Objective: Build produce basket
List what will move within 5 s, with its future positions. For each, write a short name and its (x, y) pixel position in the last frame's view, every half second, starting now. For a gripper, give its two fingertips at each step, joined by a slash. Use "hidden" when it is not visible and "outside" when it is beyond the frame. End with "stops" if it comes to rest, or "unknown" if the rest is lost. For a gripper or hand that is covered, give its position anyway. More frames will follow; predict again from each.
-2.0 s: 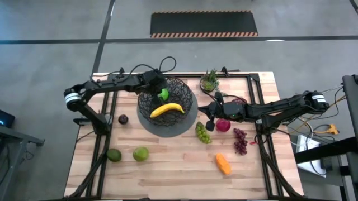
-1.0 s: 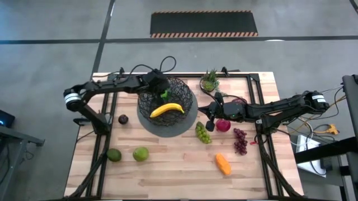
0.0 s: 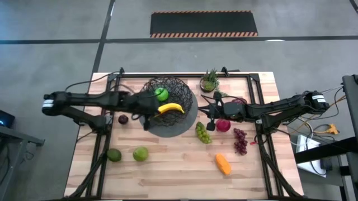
robot's left gripper: (160, 113)/(160, 113) (126, 116)/(126, 116) (124, 120)/(124, 120) (120, 118)/(126, 122) (118, 119)/(126, 124) (120, 118)/(127, 122) (120, 117)/(128, 121) (124, 124)/(130, 128) (127, 120)/(133, 124) (132, 113)/(138, 119) (132, 113)/(139, 121)

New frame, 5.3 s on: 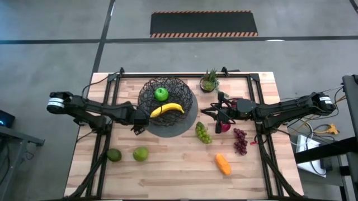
robot's left gripper: (134, 113)/(140, 123) (134, 114)/(139, 122) (134, 114)/(137, 121) (133, 112)/(137, 119) (147, 104)/(150, 113) (155, 96)/(158, 104) (150, 95)/(153, 103) (150, 94)/(153, 103) (158, 89)/(161, 101) (164, 85)/(168, 97) (164, 85)/(168, 97)
robot's right gripper: (201, 111)/(201, 111) (201, 111)/(201, 111) (201, 111)/(201, 111) (201, 111)/(201, 111) (201, 111)/(201, 111) (201, 111)/(201, 111) (201, 111)/(201, 111) (201, 111)/(201, 111) (201, 113)/(201, 113) (201, 119)/(201, 119) (218, 121)/(218, 118)

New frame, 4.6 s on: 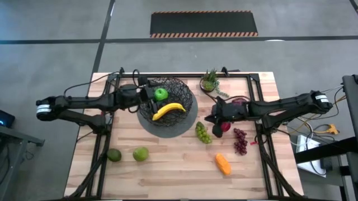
red pomegranate: (223, 124) (223, 124) (223, 124) (223, 124) (223, 124) hidden hidden hidden (209, 110) (188, 98) (176, 92)
robot's left gripper: (163, 85)/(167, 97) (164, 85)/(168, 98) (164, 85)/(168, 97) (164, 85)/(168, 97) (164, 85)/(168, 97) (164, 85)/(168, 97) (164, 85)/(168, 97) (163, 85)/(168, 97) (163, 84)/(168, 97) (158, 81)/(163, 94) (147, 75)/(155, 86)
robot's right gripper: (205, 119)/(205, 119) (219, 122)/(219, 117) (226, 128)/(223, 117) (228, 130)/(224, 118) (226, 133)/(222, 120) (224, 134)/(220, 122) (224, 134)/(221, 123) (221, 130)/(219, 120) (203, 115)/(206, 104) (182, 101)/(186, 90) (172, 95)/(176, 85)

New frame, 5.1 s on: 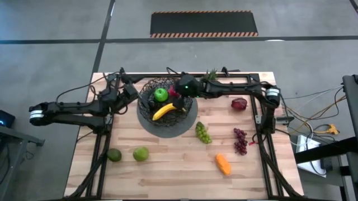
robot's left gripper: (147, 76)/(155, 87) (147, 77)/(155, 87) (147, 77)/(155, 88) (147, 77)/(155, 88) (147, 78)/(155, 89) (150, 80)/(158, 90) (161, 80)/(166, 88) (172, 90)/(172, 90) (172, 99)/(172, 99) (173, 95)/(173, 95) (173, 90)/(173, 90)
robot's right gripper: (171, 95)/(175, 86) (171, 96)/(176, 86) (172, 94)/(178, 83) (178, 98)/(182, 90) (198, 95)/(199, 93) (202, 99)/(202, 99) (203, 98)/(203, 97) (201, 101)/(201, 101) stops

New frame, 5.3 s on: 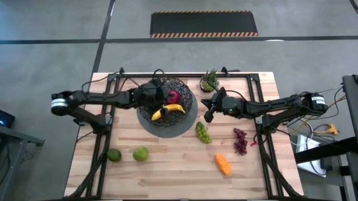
green grape bunch: (203, 133) (203, 133) (203, 133) (203, 133) (202, 132) (202, 131) (201, 128) (194, 112) (181, 94) (171, 85) (171, 86)
robot's left gripper: (174, 95)/(174, 95) (172, 102)/(172, 102) (172, 102)/(172, 102) (172, 101)/(172, 101) (172, 101)/(172, 101) (172, 100)/(172, 100) (165, 95)/(165, 95) (158, 92)/(158, 92) (152, 88)/(152, 88) (149, 87)/(149, 87) (149, 87)/(149, 87)
robot's right gripper: (201, 101)/(201, 100) (196, 110)/(197, 107) (209, 132)/(210, 125) (203, 136)/(206, 129) (203, 137)/(205, 133) (204, 135)/(204, 134) (203, 131)/(203, 131) (198, 113)/(198, 113) (182, 94)/(182, 94) (172, 85)/(172, 84) (171, 84)/(171, 82)

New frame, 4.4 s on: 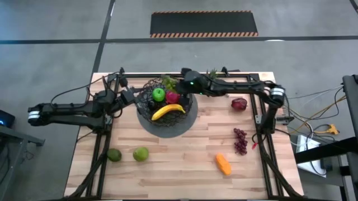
robot's right gripper: (173, 86)/(174, 85) (170, 85)/(170, 84) (171, 84)/(171, 80) (176, 83)/(176, 83) (197, 93)/(197, 93) (215, 104)/(215, 104) (234, 105)/(234, 104) (235, 105)/(241, 100) (239, 109)/(242, 99) (236, 111)/(240, 101) (234, 110)/(238, 100)

